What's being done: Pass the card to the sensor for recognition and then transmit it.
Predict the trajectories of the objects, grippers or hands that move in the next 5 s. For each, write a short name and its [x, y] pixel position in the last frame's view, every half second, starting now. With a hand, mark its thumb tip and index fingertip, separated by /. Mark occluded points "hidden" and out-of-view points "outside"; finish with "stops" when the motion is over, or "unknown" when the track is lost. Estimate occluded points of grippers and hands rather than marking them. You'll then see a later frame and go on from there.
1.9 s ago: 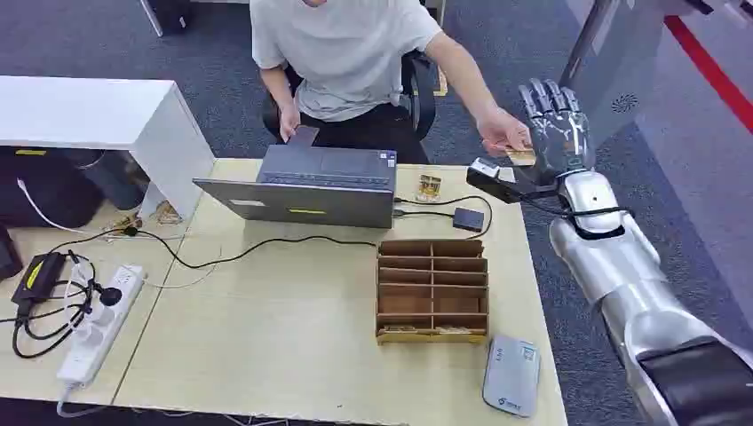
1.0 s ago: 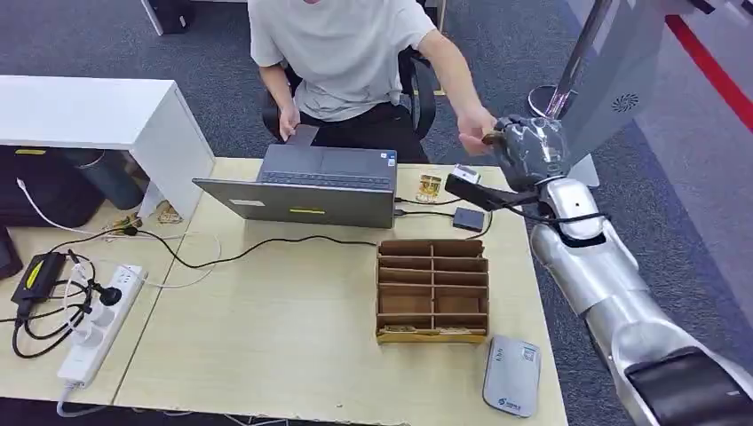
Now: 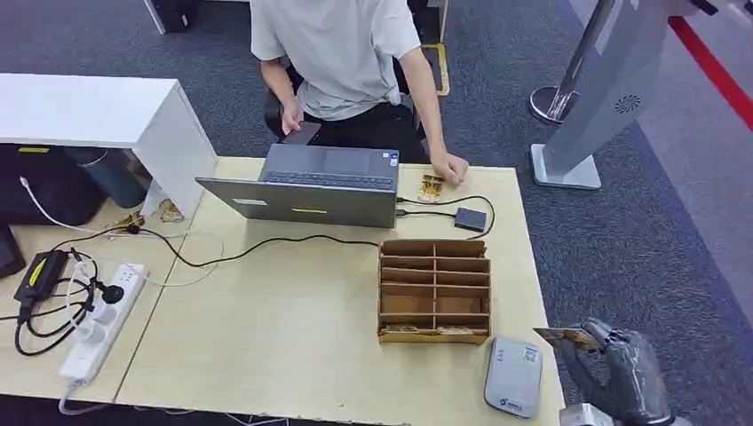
yellow printed card: [565, 337] [521, 364] [503, 343] [526, 251] [512, 175] [453, 146] [430, 178] [424, 184] stops
five-fingered robot hand: [564, 344]/[582, 330] [520, 369]/[529, 356] [505, 349]/[506, 336] [532, 260]/[529, 247] [518, 184]/[513, 171] [467, 157]/[458, 135] [492, 205]/[478, 154] [557, 287]/[552, 240] [539, 324]/[534, 277] [500, 348]/[490, 298] [460, 372]/[447, 319]
human hand on the right: [444, 177]/[453, 182] [442, 177]/[451, 184] [450, 175]/[455, 183] [472, 167]/[469, 178] [484, 149]/[475, 165] [459, 137]/[461, 142] [429, 168]/[435, 176] [414, 179]/[429, 193] [421, 179]/[436, 192] [431, 179]/[444, 188] [442, 178]/[452, 184]

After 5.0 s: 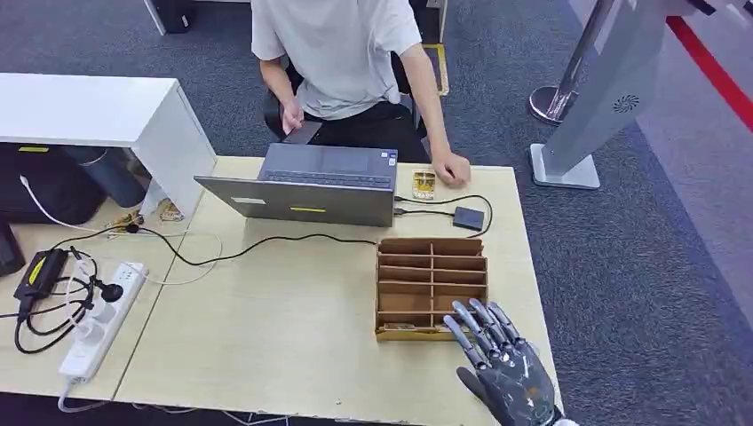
yellow printed card: [453, 332] [453, 332] [453, 332] [453, 332] [453, 332] [453, 332] [453, 332] [456, 330] [456, 317] [460, 259] [459, 179]
yellow printed card: [400, 331] [400, 331] [400, 331] [400, 331] [400, 331] [400, 331] [400, 331] [398, 332] [400, 321] [402, 298] [402, 293]
brown wooden organizer: [432, 291] [432, 291] [432, 291] [432, 291] [432, 291] [432, 291] [432, 291] [434, 294] [434, 288] [432, 272] [432, 268]
five-fingered robot hand: [460, 372]/[447, 319] [451, 360]/[443, 303] [455, 355]/[448, 297] [446, 346]/[440, 288] [442, 345]/[435, 286] [450, 349]/[443, 291] [456, 340]/[454, 316] [459, 337]/[458, 324] [466, 323]/[464, 311] [475, 258]/[476, 244] [473, 180]/[475, 164]
human hand on the right: [442, 178]/[452, 184] [442, 178]/[452, 184] [442, 178]/[452, 184] [442, 178]/[452, 184] [442, 178]/[452, 184] [442, 178]/[452, 184] [442, 178]/[452, 184] [442, 178]/[452, 184] [441, 178]/[451, 184] [442, 178]/[452, 184] [459, 157]/[453, 177]

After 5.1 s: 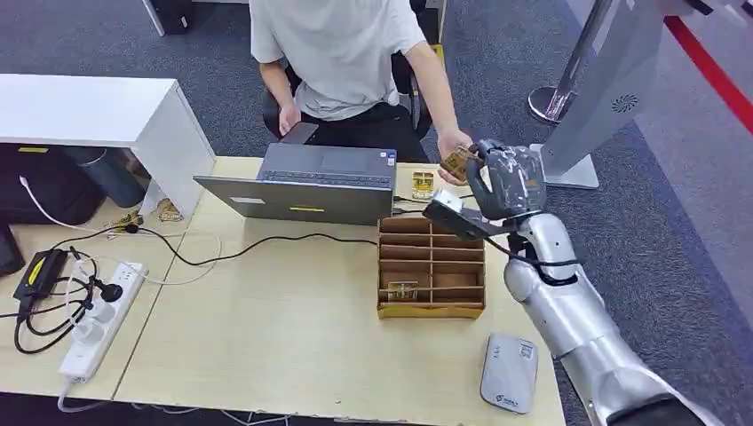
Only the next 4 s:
yellow printed card: [459, 162] [446, 170] [434, 177] [426, 182] [426, 185] [426, 187] hidden hidden hidden
five-fingered robot hand: [472, 165]/[474, 148] [505, 175]/[512, 138] [538, 185]/[549, 128] [558, 191]/[572, 122] outside outside outside outside outside
human hand on the right: [464, 152]/[453, 175] [449, 160]/[445, 177] [434, 167]/[437, 178] [423, 174]/[431, 181] [418, 180]/[430, 186] [414, 185]/[428, 190] stops

